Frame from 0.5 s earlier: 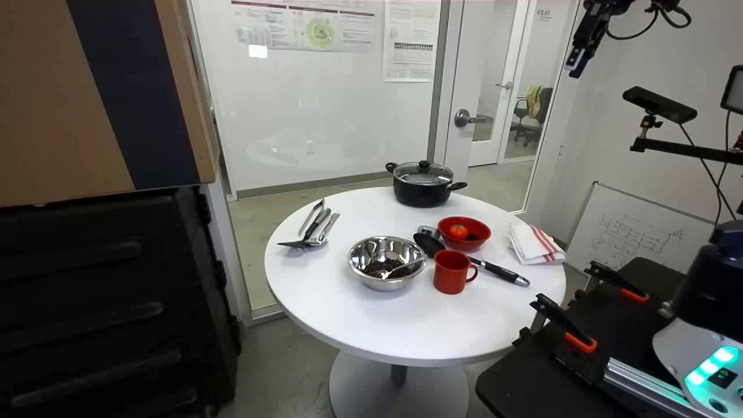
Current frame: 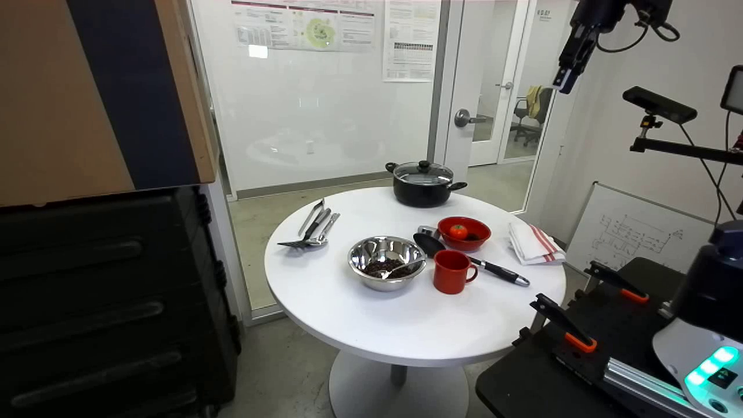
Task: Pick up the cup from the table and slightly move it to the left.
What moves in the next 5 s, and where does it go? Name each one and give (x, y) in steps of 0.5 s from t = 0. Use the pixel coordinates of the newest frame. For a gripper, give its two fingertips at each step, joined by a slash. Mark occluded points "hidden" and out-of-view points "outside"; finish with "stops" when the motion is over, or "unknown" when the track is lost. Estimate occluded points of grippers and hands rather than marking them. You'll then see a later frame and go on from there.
gripper: (564, 94)/(556, 91) (542, 135)/(529, 139) (537, 141)/(520, 146) (532, 160)/(517, 166) (517, 204)/(507, 215) (492, 228)/(483, 244) (477, 234)/(465, 251) (469, 243)/(453, 257) (461, 259)/(452, 266) (457, 264)/(456, 265) (462, 270)/(461, 271)

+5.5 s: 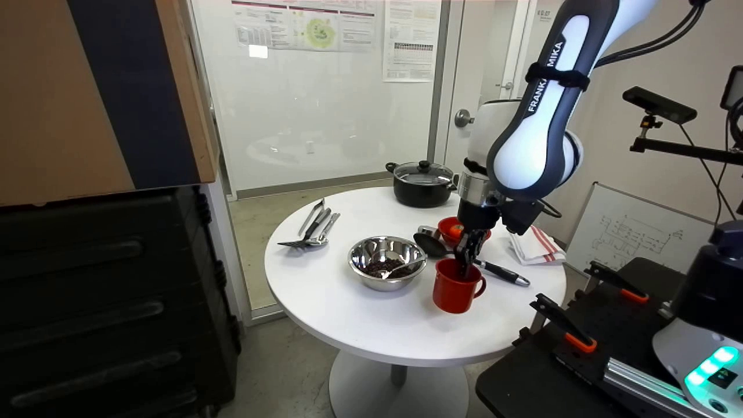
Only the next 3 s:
red mug: (456, 287) (439, 291) (427, 298) (418, 306) (409, 314) (404, 315) (401, 315)
gripper: (462, 275)/(461, 276) (445, 277)/(443, 279) (442, 280)/(441, 282) (446, 287)/(444, 287) (430, 308)/(427, 308) (417, 310)/(414, 310) (425, 304)/(401, 304)

